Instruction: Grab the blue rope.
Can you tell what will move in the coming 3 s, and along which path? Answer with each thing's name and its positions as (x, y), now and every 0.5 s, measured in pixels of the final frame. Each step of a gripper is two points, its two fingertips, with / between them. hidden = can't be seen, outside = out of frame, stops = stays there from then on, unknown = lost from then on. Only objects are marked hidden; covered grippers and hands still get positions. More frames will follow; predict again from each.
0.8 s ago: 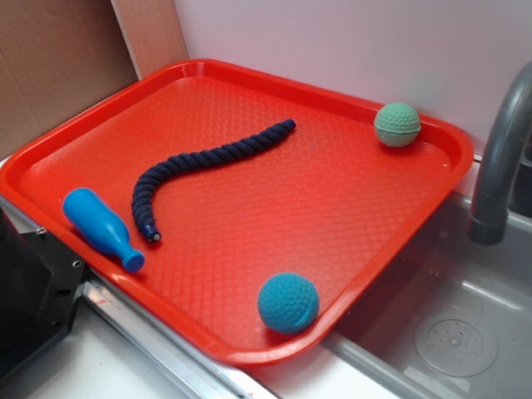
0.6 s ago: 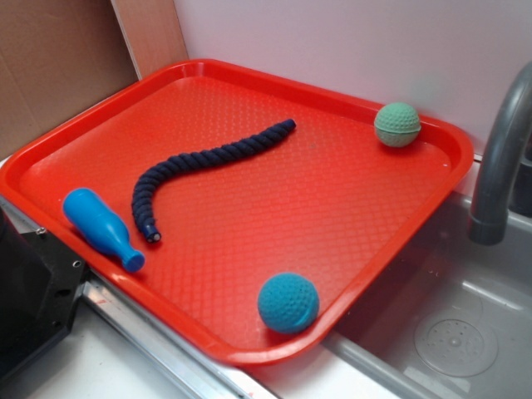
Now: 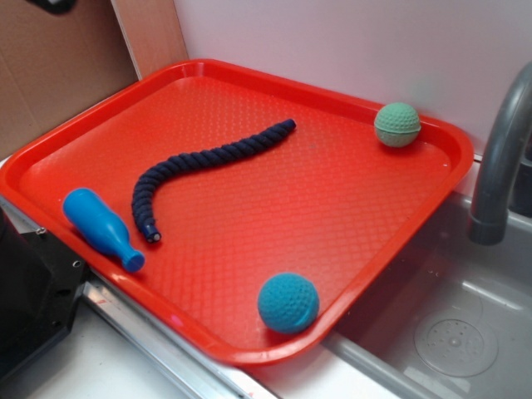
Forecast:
dark blue rope: (199, 161) (199, 161) (199, 161) (200, 162) (201, 162) (192, 133) (170, 69)
robot's right gripper: outside/(74, 4) (125, 13)/(153, 45) (188, 91)/(210, 125) (214, 147)/(227, 181) (223, 155)/(231, 176) (210, 147)/(219, 161) (193, 37)/(212, 45)

